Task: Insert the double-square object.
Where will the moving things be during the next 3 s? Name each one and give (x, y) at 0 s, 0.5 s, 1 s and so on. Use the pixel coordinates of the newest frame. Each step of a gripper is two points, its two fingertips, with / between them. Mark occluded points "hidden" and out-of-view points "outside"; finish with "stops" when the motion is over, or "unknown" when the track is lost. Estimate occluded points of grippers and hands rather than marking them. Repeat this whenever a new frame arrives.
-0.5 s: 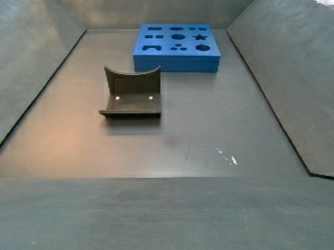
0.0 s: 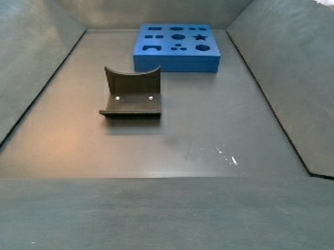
purple double-square object: hidden hidden hidden (160, 10) (158, 15) (153, 20) (149, 26)
robot gripper: outside outside outside (158, 9)/(151, 6) (153, 14)/(152, 11) (147, 21)/(148, 17) (142, 29)/(144, 25)

